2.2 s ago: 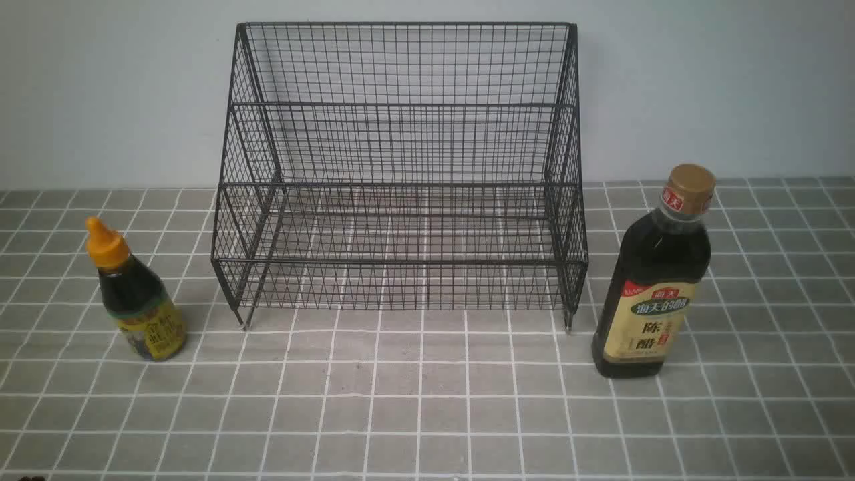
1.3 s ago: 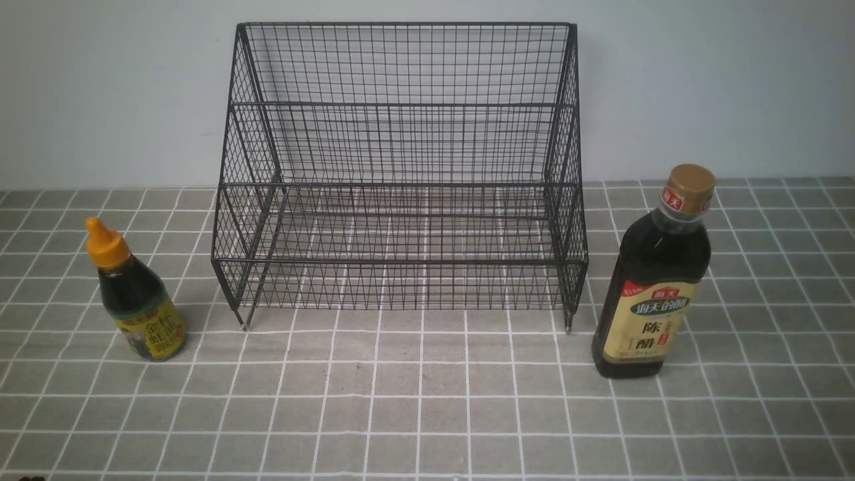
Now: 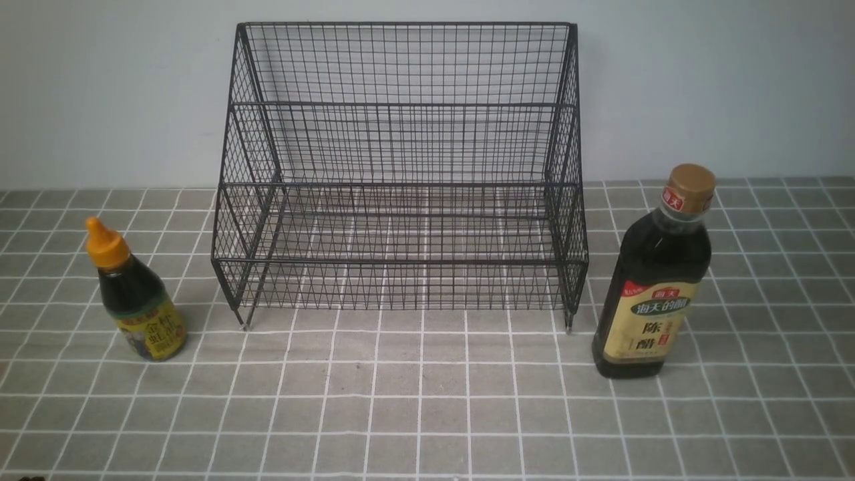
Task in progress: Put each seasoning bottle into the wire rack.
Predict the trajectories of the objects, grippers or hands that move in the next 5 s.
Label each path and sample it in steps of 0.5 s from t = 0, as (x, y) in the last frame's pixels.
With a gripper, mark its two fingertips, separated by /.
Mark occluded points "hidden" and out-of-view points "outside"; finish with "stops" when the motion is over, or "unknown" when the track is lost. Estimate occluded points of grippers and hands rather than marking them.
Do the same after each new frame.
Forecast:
tall dark vinegar bottle: (655, 278) (655, 278) (655, 278) (655, 278) (665, 278) (681, 161) (595, 49) (500, 83) (490, 116) (481, 148) (481, 149)
robot's right gripper: outside (768, 92)/(829, 82) (691, 110)/(754, 96) (638, 171)/(697, 153) (644, 212)/(682, 201) (669, 51)/(704, 37) outside outside (448, 29)/(475, 19) (451, 62)/(482, 50) outside

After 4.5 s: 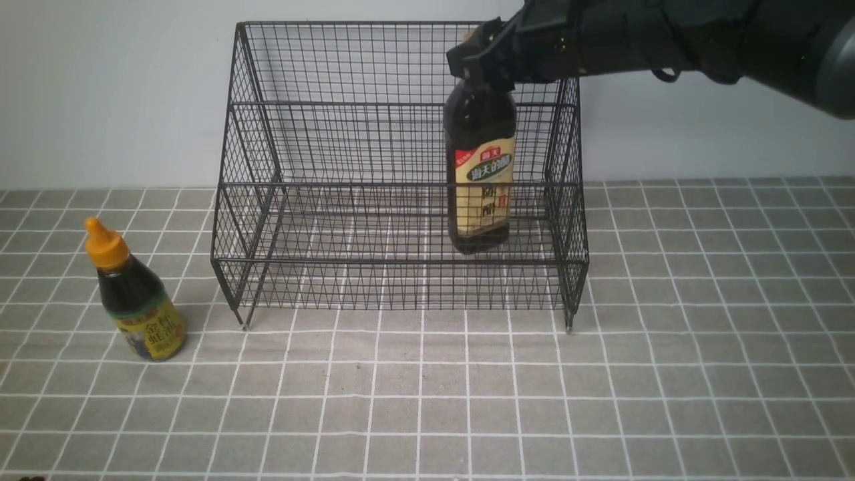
robot's left gripper: outside outside outside outside outside outside outside outside outside (12, 448)/(12, 448) outside
robot's right gripper: (451, 62)/(482, 50) outside (846, 7)/(846, 6) outside outside outside outside outside stops

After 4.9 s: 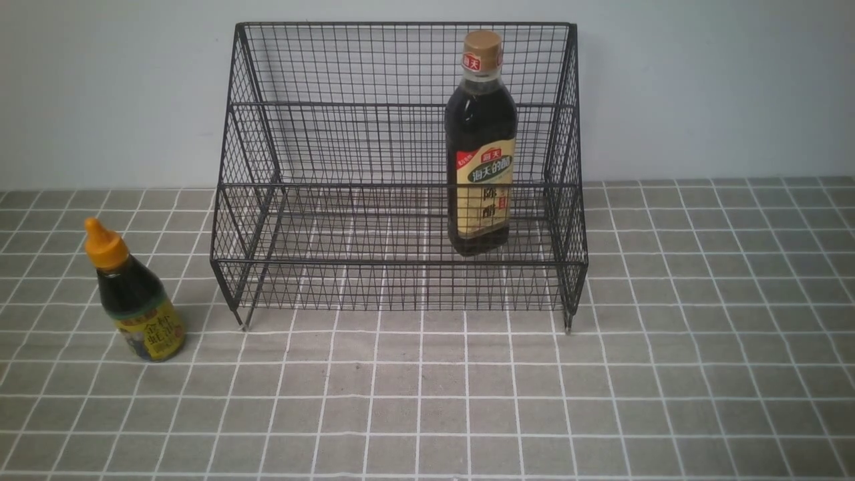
small orange-capped sauce bottle: (138, 295) (138, 295) (137, 296) (134, 299) (128, 288) (126, 233) (202, 218) (278, 202) (288, 226) stops
robot's left gripper: outside outside (36, 212)/(97, 208) (52, 225)/(115, 213) (92, 235)/(125, 231) (74, 126)/(113, 131) (229, 81)/(263, 91) (274, 141)/(303, 149) (281, 172)/(310, 180) (224, 143)/(286, 159) (89, 228)/(90, 228)

